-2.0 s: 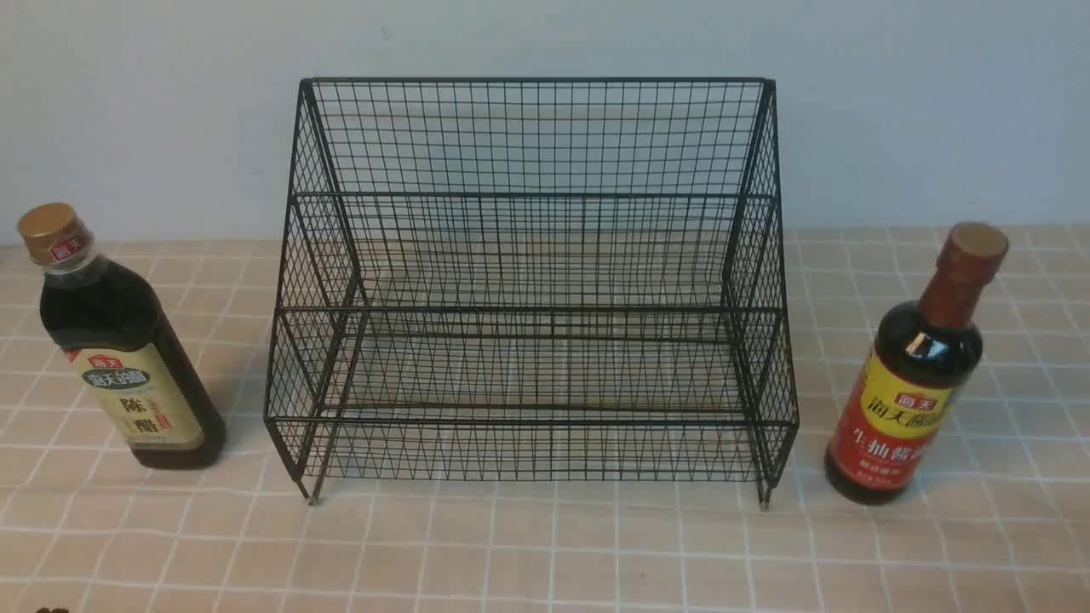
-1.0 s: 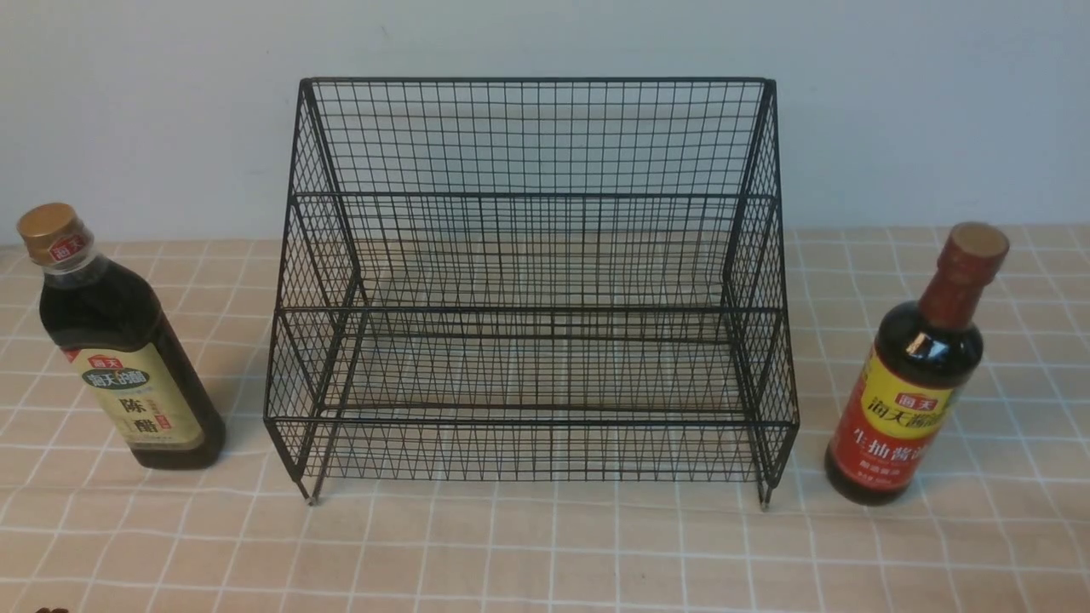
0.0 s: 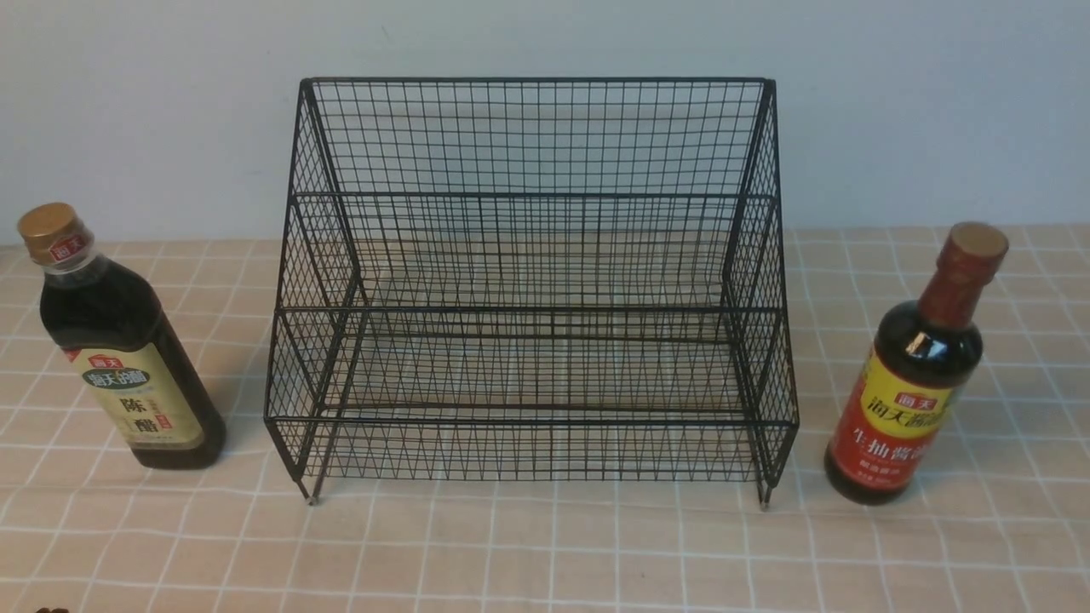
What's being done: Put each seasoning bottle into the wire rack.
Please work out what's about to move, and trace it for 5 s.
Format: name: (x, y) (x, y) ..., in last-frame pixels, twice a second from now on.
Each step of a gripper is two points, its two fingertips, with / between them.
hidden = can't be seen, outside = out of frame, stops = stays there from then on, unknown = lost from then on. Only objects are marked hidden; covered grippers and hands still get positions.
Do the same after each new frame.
soy sauce bottle with red and yellow label: (915, 371) (915, 371) (915, 371) (915, 371) (924, 337) (938, 188) (845, 135) (774, 114) (745, 144) (726, 176) (707, 208)
robot's right gripper: outside outside (996, 185)/(1071, 168) (897, 254)/(990, 228) (911, 265)/(951, 254) outside outside outside outside outside (653, 69)/(684, 54)

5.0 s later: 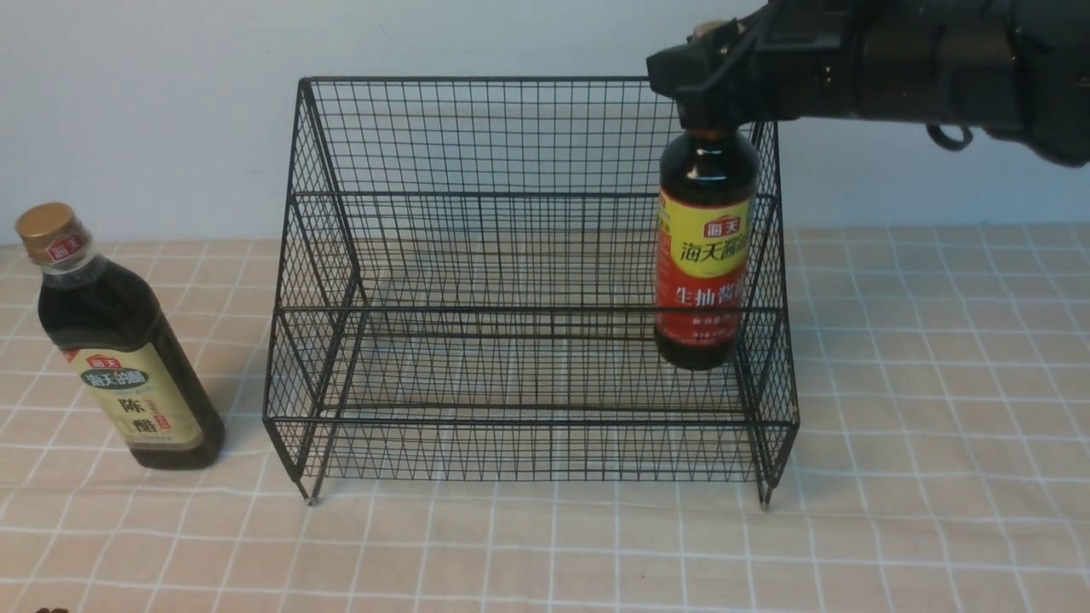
soy sauce bottle with red and yellow label: (707, 208) (697, 237) (683, 259) stops
robot's right gripper: (653, 69)/(684, 54) (646, 117)/(676, 103) (647, 78)/(691, 61) outside outside outside outside outside outside stops

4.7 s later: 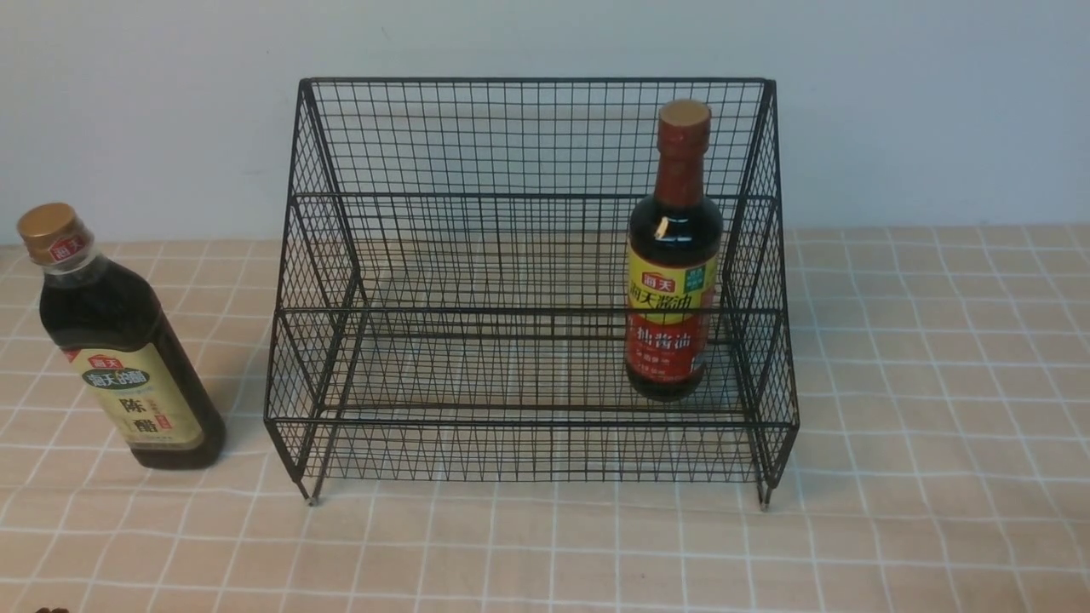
vinegar bottle with cream label: (123, 346) (123, 346) (123, 346) (123, 346) (123, 346) (120, 345) (105, 323) (106, 262) (189, 257) (273, 251) (343, 264)
robot's left gripper: outside outside outside outside outside/(49, 176) (6, 212)/(97, 202) (36, 215)/(91, 209) outside outside (260, 33)/(313, 37) (293, 67)/(342, 68)

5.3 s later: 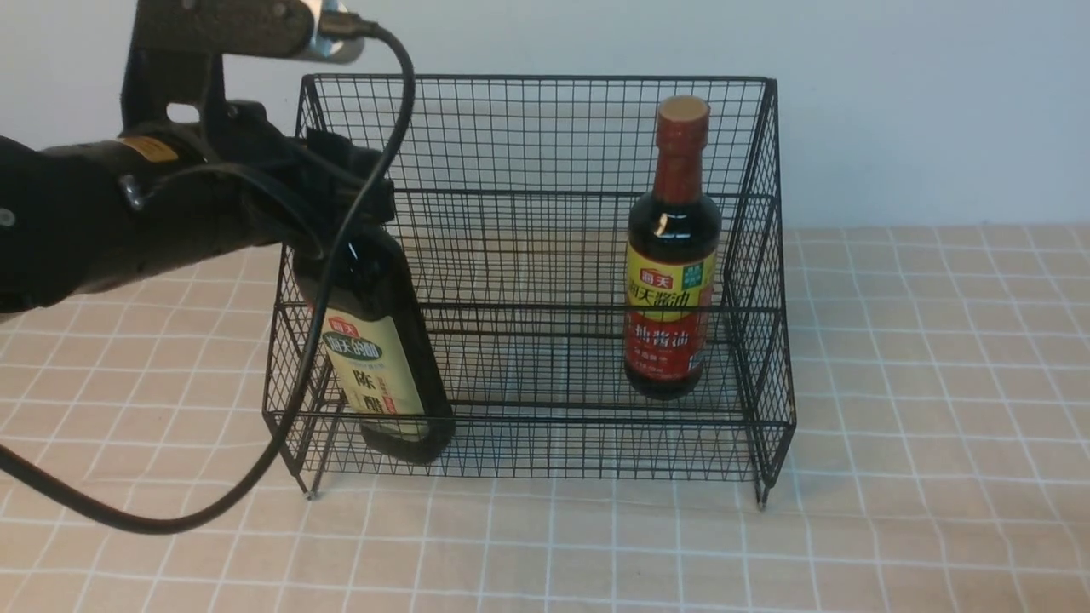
vinegar bottle with cream label: (366, 308) (377, 316) (389, 317) (405, 320) stops
robot's left gripper: (340, 157)/(385, 163) (350, 179)/(393, 186) (325, 153)/(401, 161) (293, 106)/(346, 114) (357, 403)/(357, 403) (422, 382)/(422, 382) (424, 360)/(424, 360) (285, 415)/(285, 415) outside outside outside

